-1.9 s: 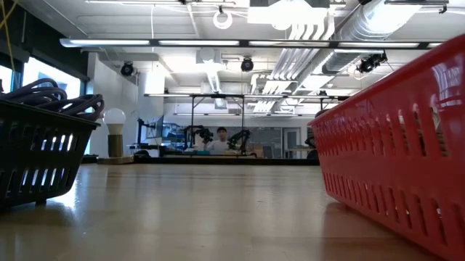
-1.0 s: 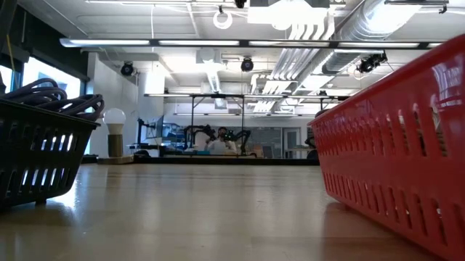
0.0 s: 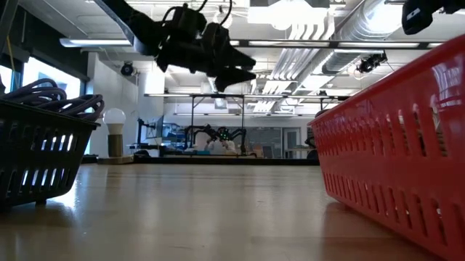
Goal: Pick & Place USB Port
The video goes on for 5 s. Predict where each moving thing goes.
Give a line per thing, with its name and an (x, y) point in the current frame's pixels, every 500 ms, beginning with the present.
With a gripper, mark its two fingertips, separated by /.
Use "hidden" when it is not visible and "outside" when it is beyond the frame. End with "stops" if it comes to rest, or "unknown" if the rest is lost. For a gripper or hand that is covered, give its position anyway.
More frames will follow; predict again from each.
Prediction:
robot's left gripper: (255, 77)/(254, 63) (227, 94)/(224, 80) (167, 94)/(159, 76) (144, 75)/(129, 55) (136, 72)/(118, 51) (121, 57)/(96, 35) (106, 49)/(77, 29) (109, 53)/(82, 35) (129, 82)/(124, 64) (128, 84)/(125, 66) (122, 74)/(113, 55)
robot's right gripper: (388, 11)/(386, 13) (386, 23)/(385, 24) (384, 22)/(382, 24) (364, 42)/(364, 42) (359, 76)/(359, 77) (353, 82)/(353, 82) stops

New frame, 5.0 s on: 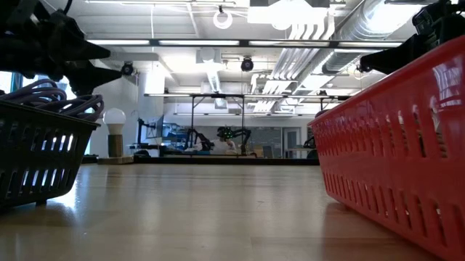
robot's left gripper: (122, 74)/(113, 55) (120, 71)/(107, 52) (110, 61)/(93, 40) (109, 59)/(97, 45) (99, 43)/(99, 43) (101, 51)/(101, 51) stops

